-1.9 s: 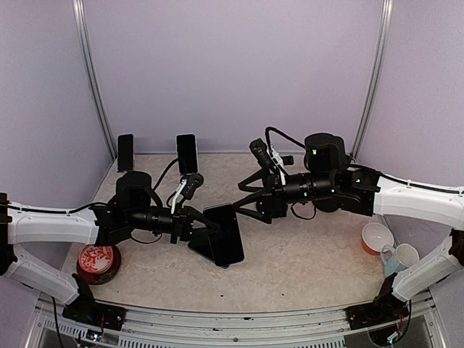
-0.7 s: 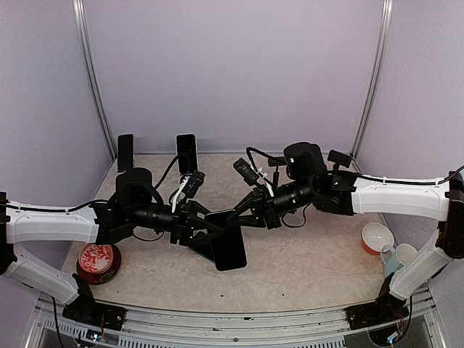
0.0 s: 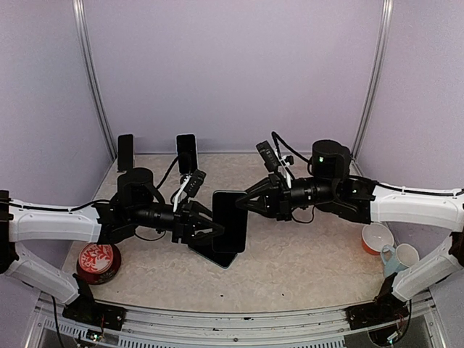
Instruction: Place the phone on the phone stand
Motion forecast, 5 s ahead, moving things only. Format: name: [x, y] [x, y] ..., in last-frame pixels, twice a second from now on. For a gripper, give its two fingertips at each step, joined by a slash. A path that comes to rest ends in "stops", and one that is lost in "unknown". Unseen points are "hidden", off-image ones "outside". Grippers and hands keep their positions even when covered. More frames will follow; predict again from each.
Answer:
black smartphone: [229, 222] [232, 218] [234, 222] [236, 227] [236, 228] [236, 229] [237, 229] [244, 228] [251, 228] [274, 224] [291, 222]
robot's left gripper: [223, 223]/[223, 231] [224, 226]/[224, 227] [226, 231]/[226, 232] [228, 235]/[228, 236] [229, 236]/[228, 237] [229, 237]/[229, 238] [229, 237]/[229, 238] [230, 229]/[230, 237] [230, 222]/[230, 236] [236, 191]/[244, 207] [248, 170]/[260, 179]
robot's right gripper: [237, 202]/[237, 200] [238, 202]/[238, 196] [232, 207]/[229, 197] [228, 206]/[226, 198] [224, 209]/[222, 202] [222, 210]/[221, 204] [221, 207]/[221, 206] [223, 215]/[223, 214] [237, 206]/[237, 204] [265, 194]/[266, 192] [287, 193]/[289, 193]

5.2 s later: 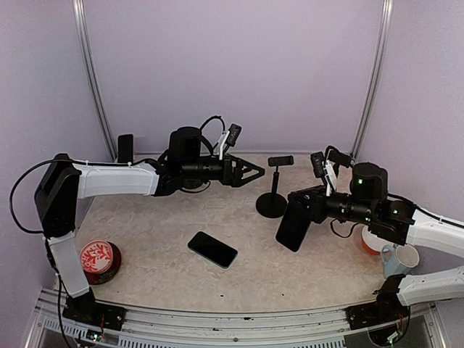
black smartphone: [295, 222] [297, 221] [299, 223] [301, 224] [301, 224] [301, 223] [301, 224] [297, 225] [288, 222] [279, 217] [274, 218]
black clamp phone stand: [273, 191] [273, 191] [273, 191] [273, 191] [273, 191] [273, 191] [272, 194] [268, 205] [270, 223] [276, 239] [276, 244]
robot's left gripper: [252, 168]/[264, 173] [261, 164]/[270, 163] [265, 163]/[273, 161] [269, 161]/[274, 160] [270, 162]/[274, 161] [271, 163]/[273, 162] [270, 163]/[272, 163] [262, 174]/[263, 174] [266, 187]/[265, 187] [268, 203]/[267, 204] [269, 211]/[268, 213]
robot's right gripper: [290, 196]/[291, 195] [292, 195]/[294, 195] [296, 197]/[297, 197] [297, 198]/[299, 198] [298, 198]/[299, 197] [298, 198]/[299, 197] [298, 198]/[299, 197] [292, 204]/[293, 203] [281, 198]/[281, 196] [274, 189]/[273, 187] [269, 190]/[268, 188]

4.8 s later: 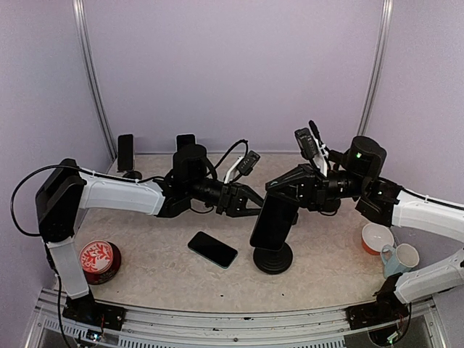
black smartphone: [275, 218] [273, 219] [272, 222] [272, 225] [272, 228] [273, 231] [274, 232] [279, 231] stops
robot's right gripper: [269, 190]/[268, 188] [267, 190]/[266, 188] [266, 194]/[264, 192] [264, 198]/[263, 197] [263, 202]/[262, 200] [265, 206]/[264, 204] [267, 208]/[266, 206] [272, 207]/[272, 205] stops

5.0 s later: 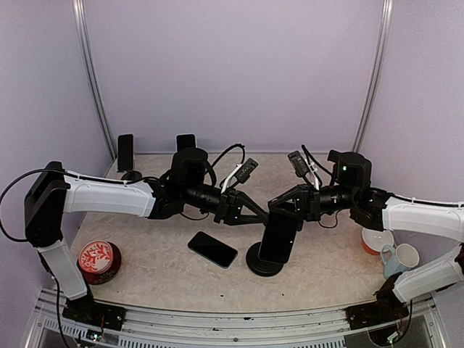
black smartphone: [279, 233] [278, 233] [272, 235] [268, 233] [268, 232] [268, 232] [269, 232] [270, 230] [272, 229] [274, 212] [270, 201]
black clamp phone stand: [272, 246] [272, 246] [268, 248] [265, 248] [265, 248] [265, 248] [266, 248] [267, 247] [268, 246] [268, 228] [264, 217]
robot's left gripper: [265, 217]/[265, 218] [266, 213]/[265, 218] [265, 209]/[262, 219] [262, 211]/[260, 221] [259, 206]/[258, 220] [246, 205]/[250, 219] [249, 213]/[252, 223] [255, 219]/[255, 224] [258, 217]/[258, 219] [260, 198]/[261, 200] [257, 186]/[259, 188]
robot's right gripper: [271, 206]/[270, 206] [270, 206]/[270, 206] [265, 208]/[265, 207] [256, 210]/[255, 207] [260, 209]/[262, 199] [256, 188]/[273, 181] [259, 190]/[281, 185] [263, 185]/[286, 180] [263, 186]/[287, 180] [265, 184]/[289, 179] [259, 175]/[288, 172]

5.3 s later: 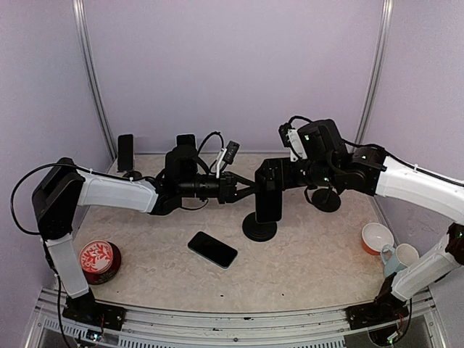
black smartphone: [268, 195] [266, 195] [266, 195] [266, 195] [266, 192] [268, 182] [271, 163] [271, 150] [269, 146] stops
black clamp phone stand: [262, 212] [261, 212] [261, 212] [261, 212] [263, 210] [267, 199] [271, 182] [270, 169] [266, 166] stops
robot's left gripper: [256, 186]/[258, 188] [249, 184]/[252, 188] [236, 181]/[243, 188] [217, 184]/[226, 192] [204, 186]/[216, 193] [187, 186]/[202, 192] [181, 186]/[196, 191] [177, 186]/[193, 191] [175, 187]/[192, 192] stops
robot's right gripper: [257, 174]/[286, 171] [248, 173]/[279, 169] [244, 175]/[276, 170] [246, 178]/[275, 171] [248, 177]/[271, 170] [246, 166]/[270, 158] [258, 144]/[280, 139] [259, 133]/[280, 130] [258, 125]/[278, 124] [260, 129]/[280, 128] [260, 129]/[280, 129]

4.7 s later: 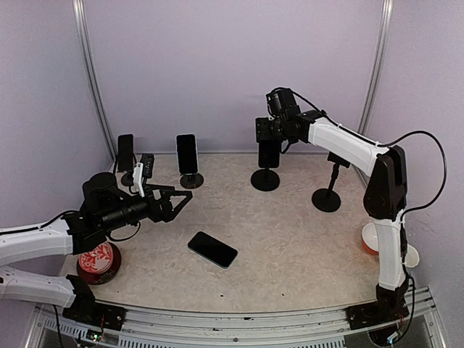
robot's left gripper: [174, 189]/[190, 194] [174, 189]/[190, 194] [174, 190]/[190, 195] [172, 190]/[188, 194] [173, 192]/[188, 196] [176, 206]/[192, 212] [170, 212]/[189, 218] [166, 221]/[185, 229] [167, 218]/[186, 225] [168, 218]/[187, 224] [172, 221]/[190, 225]
robot's right gripper: [260, 130]/[280, 129] [261, 129]/[280, 129] [258, 128]/[279, 128] [254, 128]/[280, 126] [269, 119]/[297, 117] [302, 134]/[333, 134] [334, 158]/[363, 161] [348, 158]/[372, 163] [343, 160]/[359, 164] [346, 162]/[354, 164] [347, 162]/[351, 163]

